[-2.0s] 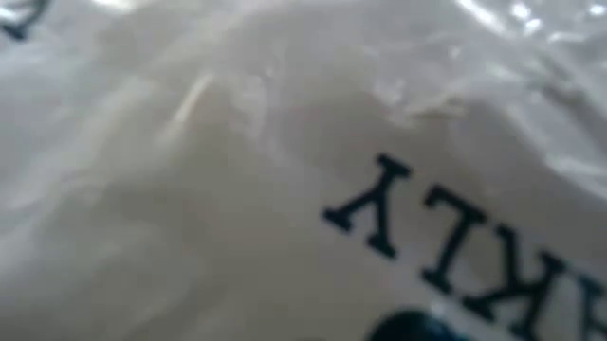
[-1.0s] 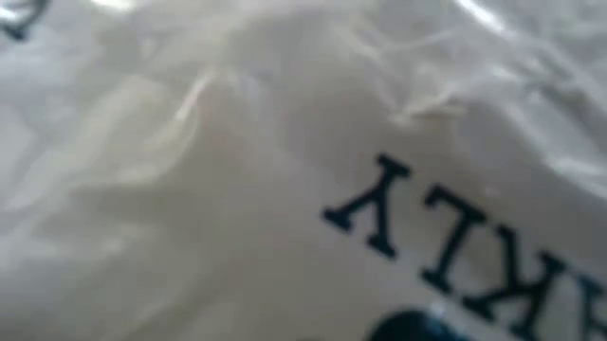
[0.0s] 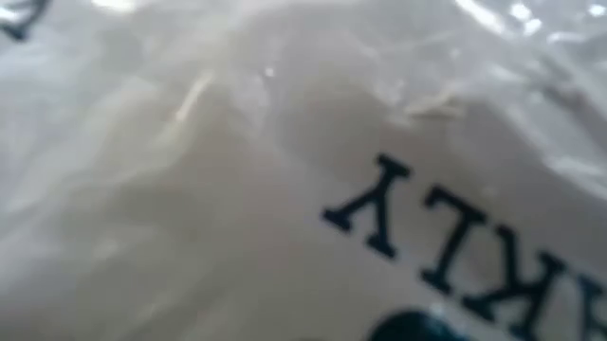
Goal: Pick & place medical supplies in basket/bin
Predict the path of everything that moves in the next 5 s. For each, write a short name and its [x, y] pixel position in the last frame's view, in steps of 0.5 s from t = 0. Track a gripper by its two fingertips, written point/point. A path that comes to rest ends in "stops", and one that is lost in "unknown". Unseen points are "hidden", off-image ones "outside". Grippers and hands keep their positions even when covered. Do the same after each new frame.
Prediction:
white printed plastic packet: [303, 170] [303, 170] [303, 170] [303, 170] [303, 170] [303, 170] [303, 170] [303, 170] [303, 170] [301, 170] [291, 170]

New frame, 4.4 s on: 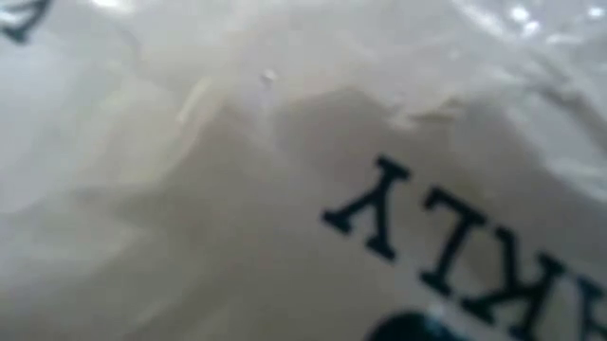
white printed plastic packet: [303, 170] [293, 170] [283, 170] [275, 170] stops

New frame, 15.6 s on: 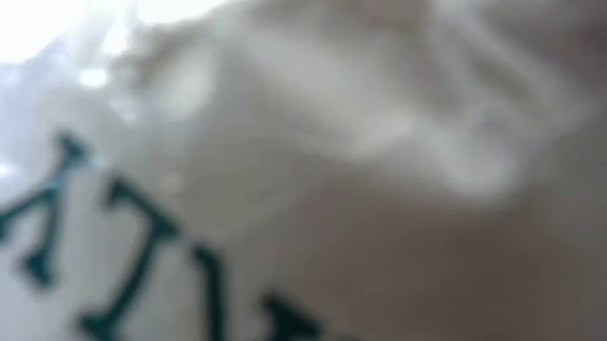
white printed plastic packet: [275, 170] [285, 169] [296, 164] [241, 120] [148, 62] [151, 71] [154, 80] [184, 56] [234, 10] [293, 14] hidden
white pill bottle: hidden hidden hidden hidden [371, 220] [355, 218] [339, 216] [331, 215] stops
left gripper: outside outside outside outside outside outside [112, 68]/[118, 63] outside outside outside [299, 47]/[303, 44]

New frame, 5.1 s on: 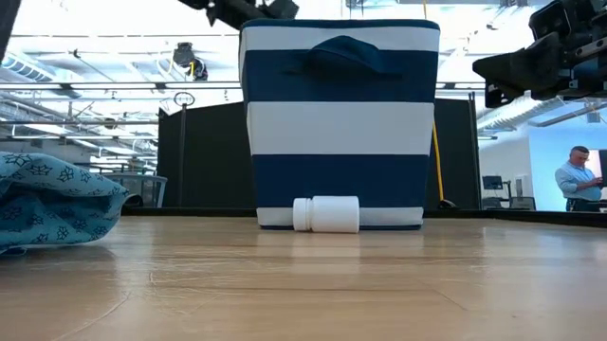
left gripper: [299, 47]/[303, 44] [298, 68]/[303, 64] [304, 95]/[309, 91] [313, 102]/[318, 98] [322, 110]/[327, 105] [327, 131]/[334, 124] [336, 145]/[343, 137] [338, 113]/[346, 105] [296, 64]/[300, 59] [243, 15]/[241, 12] [218, 23]/[214, 24]
right gripper: [471, 63]/[473, 68] [472, 63]/[474, 68] [472, 63]/[474, 67] [472, 58]/[474, 63] [472, 54]/[474, 59] stops

